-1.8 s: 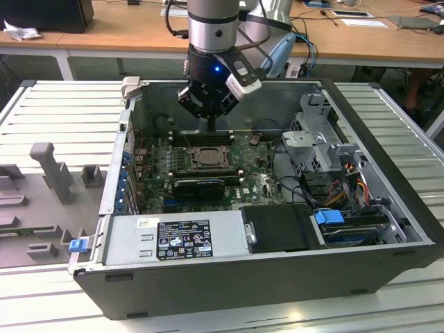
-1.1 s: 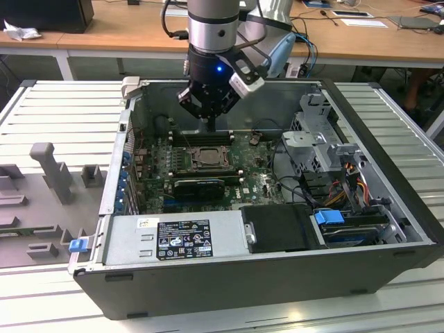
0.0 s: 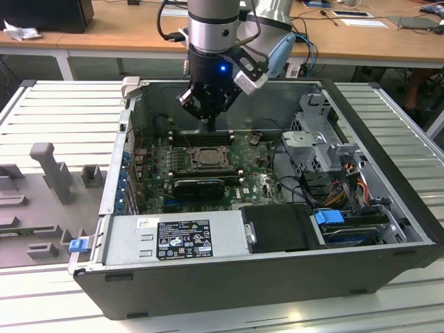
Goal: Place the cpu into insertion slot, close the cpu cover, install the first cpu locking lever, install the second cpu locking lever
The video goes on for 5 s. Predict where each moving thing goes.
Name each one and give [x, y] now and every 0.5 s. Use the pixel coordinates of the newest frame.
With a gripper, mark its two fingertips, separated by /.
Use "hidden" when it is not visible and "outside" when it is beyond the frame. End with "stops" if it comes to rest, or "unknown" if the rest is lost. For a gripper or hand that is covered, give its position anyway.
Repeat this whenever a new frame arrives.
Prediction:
gripper: [210, 131]/[209, 131] [209, 131]/[209, 131] [209, 132]/[209, 132] [209, 133]/[209, 133] [210, 134]/[209, 134] [208, 135]/[208, 135] [199, 135]/[198, 135] [196, 136]/[196, 136] [183, 136]/[183, 136] [178, 136]/[178, 137] [175, 135]/[175, 135]

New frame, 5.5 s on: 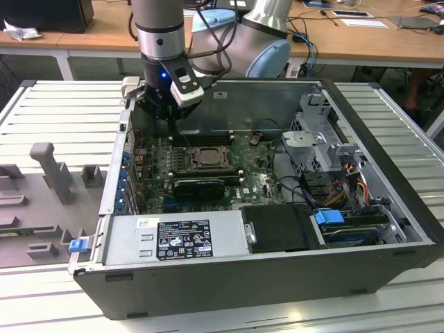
metal CPU locking lever: [186, 139] [189, 139] [192, 139] [198, 140] [203, 141] [205, 142] [206, 142] [206, 143] [206, 143] stops
gripper: [173, 133]/[173, 133] [179, 132]/[178, 132] [187, 133]/[187, 133] [198, 133]/[197, 133] [204, 133]/[203, 133] [206, 136]/[206, 136] [209, 138]/[208, 138] [210, 139]/[210, 139] [211, 139]/[211, 139] [214, 142]/[214, 142] [215, 143]/[215, 143]

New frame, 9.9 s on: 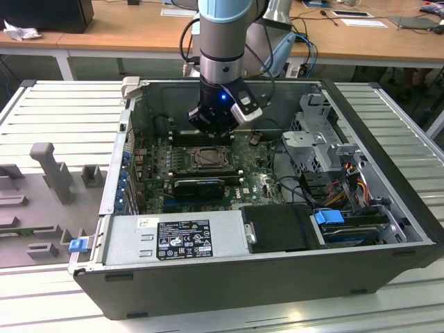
gripper: [217, 145]/[216, 145] [217, 148]/[217, 148] [217, 148]/[217, 148] [218, 151]/[218, 151] [219, 156]/[219, 156] [219, 155]/[219, 155] [220, 159]/[220, 159] stops

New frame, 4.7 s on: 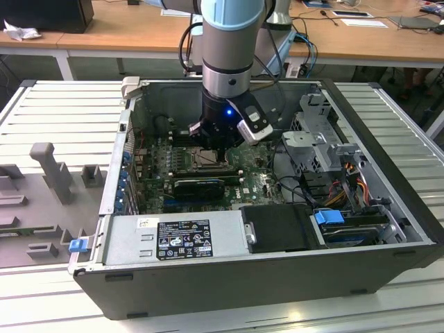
metal CPU locking lever: [210, 160] [210, 160] [210, 160] [210, 160] [210, 160] [209, 162] [208, 165] [208, 166] stops
gripper: [220, 161]/[220, 161] [220, 161]/[220, 161] [221, 160]/[220, 160] [220, 164]/[220, 164] [213, 162]/[212, 162] [202, 163]/[202, 163] [198, 167]/[198, 167] [198, 168]/[198, 169] [195, 167]/[195, 167] stops

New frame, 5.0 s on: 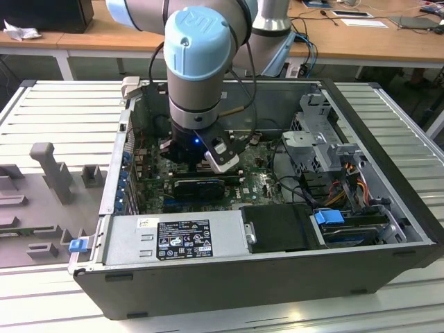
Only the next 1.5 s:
gripper: [192, 169]/[192, 169] [192, 169]/[191, 169] [191, 167]/[191, 167] [191, 159]/[191, 159]

